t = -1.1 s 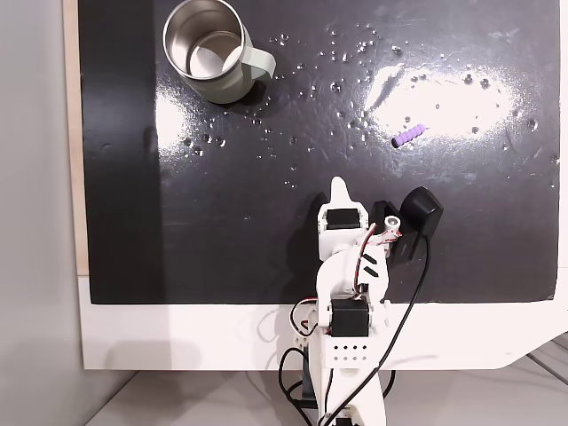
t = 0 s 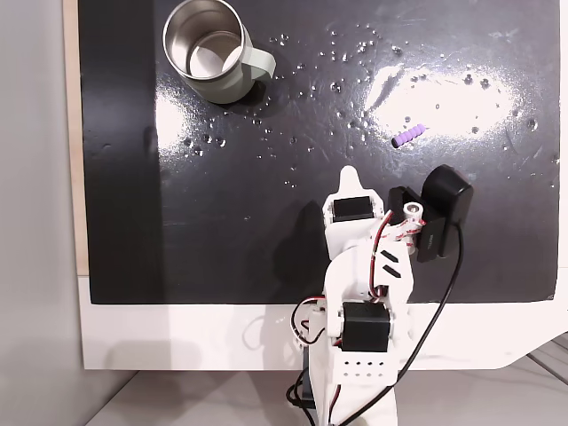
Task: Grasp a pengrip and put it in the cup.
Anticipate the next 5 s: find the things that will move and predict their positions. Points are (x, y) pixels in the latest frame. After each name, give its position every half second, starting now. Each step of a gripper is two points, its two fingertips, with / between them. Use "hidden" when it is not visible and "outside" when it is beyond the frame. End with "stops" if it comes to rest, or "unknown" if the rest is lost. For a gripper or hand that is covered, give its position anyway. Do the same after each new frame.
purple pen grip: (408, 136) (408, 136) (408, 136) (408, 136) (408, 136) hidden hidden hidden hidden (202, 9) hidden
gripper: (352, 176)/(352, 176) (419, 151)/(419, 151) (432, 138)/(432, 138) (422, 146)/(418, 124) (411, 148)/(407, 129) (405, 148)/(404, 147) (417, 132)/(417, 131) (393, 64)/(392, 63) (265, 3)/(265, 2) (194, 33)/(193, 32) (191, 48)/(175, 24)

